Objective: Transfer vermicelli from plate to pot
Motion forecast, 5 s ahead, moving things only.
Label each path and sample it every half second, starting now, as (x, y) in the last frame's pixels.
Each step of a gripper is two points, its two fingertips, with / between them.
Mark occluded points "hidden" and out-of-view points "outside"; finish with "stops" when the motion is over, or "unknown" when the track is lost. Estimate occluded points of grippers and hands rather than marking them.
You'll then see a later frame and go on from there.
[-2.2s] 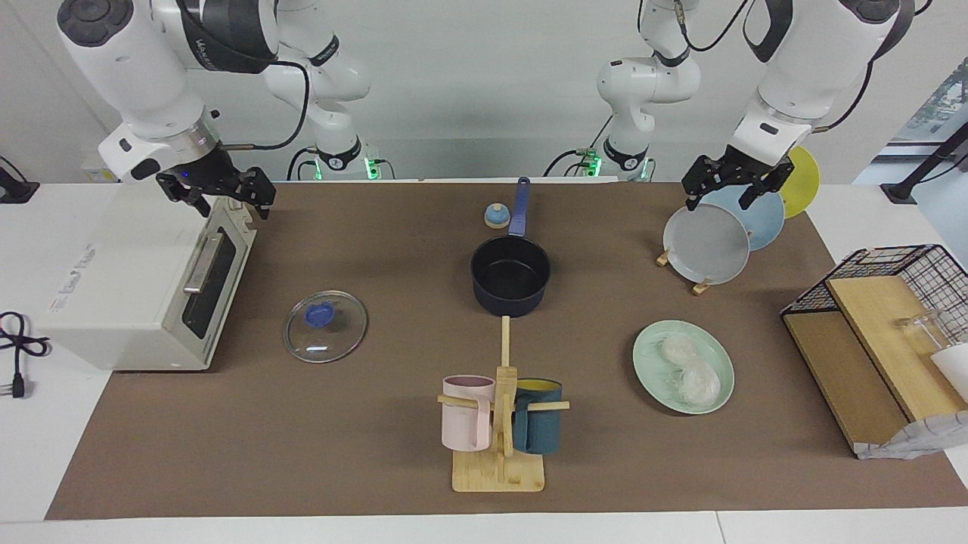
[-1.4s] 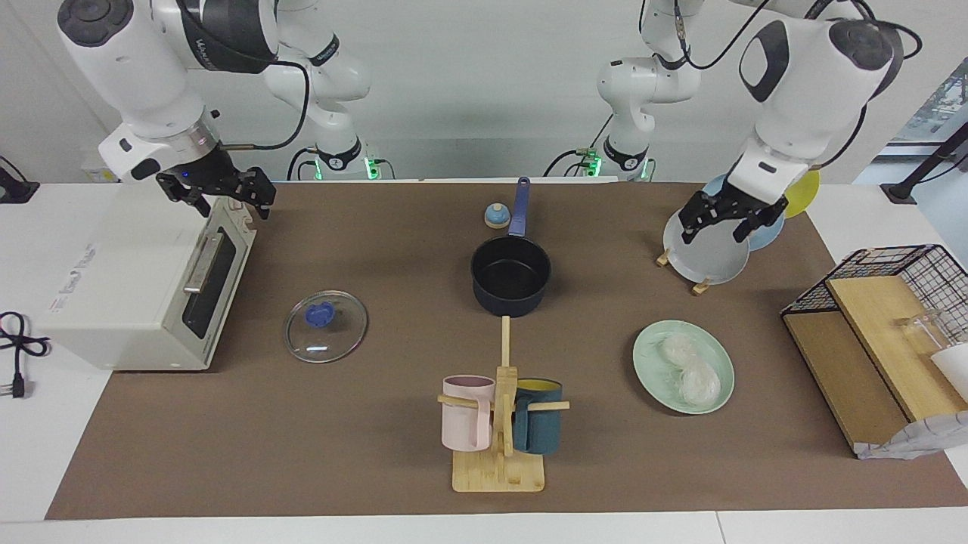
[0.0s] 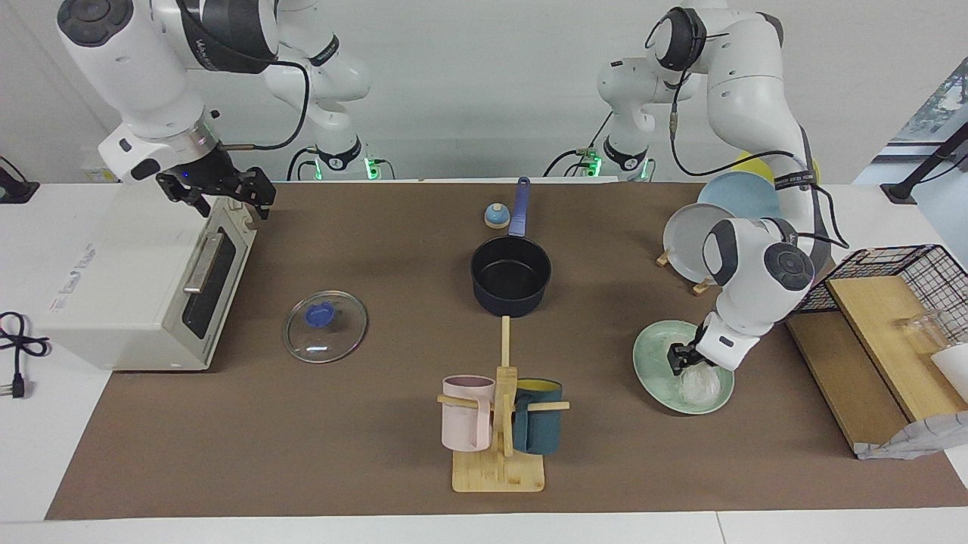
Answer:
white vermicelli bundle: (690, 369) (689, 366) (640, 282) (563, 236) (515, 248) (510, 263) (509, 273) stops
robot's left gripper: (677, 373)/(706, 370) (686, 366)/(698, 366) (646, 271)/(657, 270) (550, 224)/(562, 224) (504, 240)/(515, 240) (499, 266)/(509, 266) (498, 272)/(524, 270) (543, 252)/(586, 247) (667, 218)/(714, 214) (674, 209)/(722, 205) (676, 206)/(725, 203)
robot's right gripper: (208, 210)/(262, 212) (208, 210)/(262, 212) (208, 210)/(262, 212) (211, 208)/(265, 210) (256, 260)/(308, 256) (295, 310)/(340, 306) (304, 320)/(347, 312) (303, 328)/(345, 316) (302, 328)/(338, 319) (303, 328)/(331, 321) (310, 328)/(329, 322)

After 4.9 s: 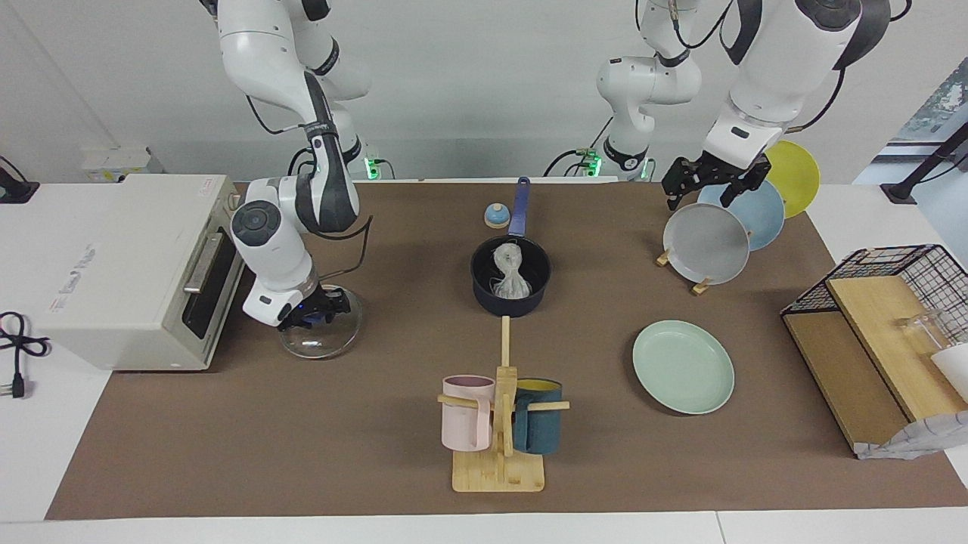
glass lid with blue knob: (319, 322) (322, 320) (419, 285) (479, 264) (504, 264) stops
robot's right gripper: (309, 328)/(328, 322) (324, 320)/(344, 314) (405, 288)/(426, 285) (467, 266)/(486, 266) (494, 263)/(513, 263) (498, 267)/(517, 267) (499, 269)/(517, 269) (500, 270)/(518, 270) (498, 271)/(522, 271) (469, 278)/(513, 279) (334, 264)/(387, 267)

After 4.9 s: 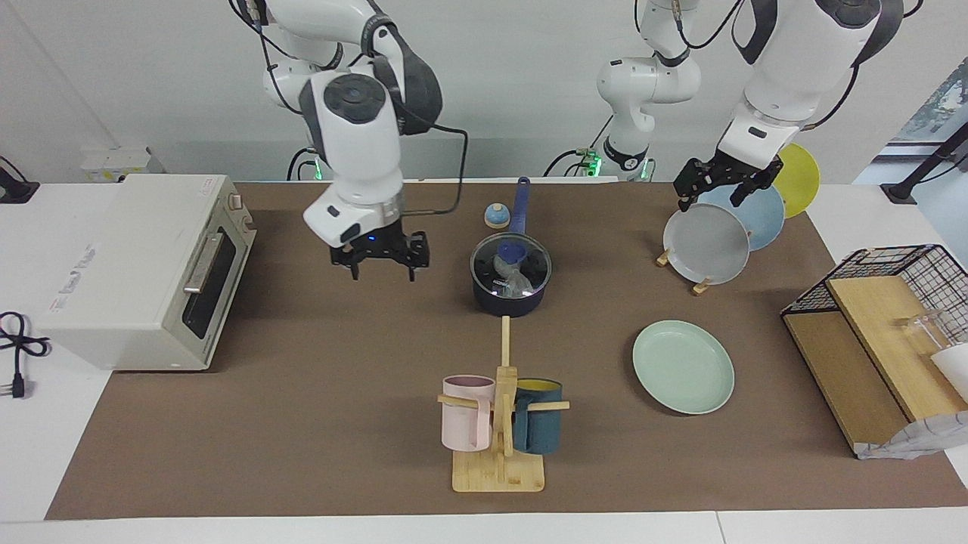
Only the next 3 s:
robot's right gripper: (353, 273)/(405, 275) (266, 223)/(321, 228) (232, 213)/(288, 212) (223, 202)/(277, 201) (213, 202)/(268, 202) stops

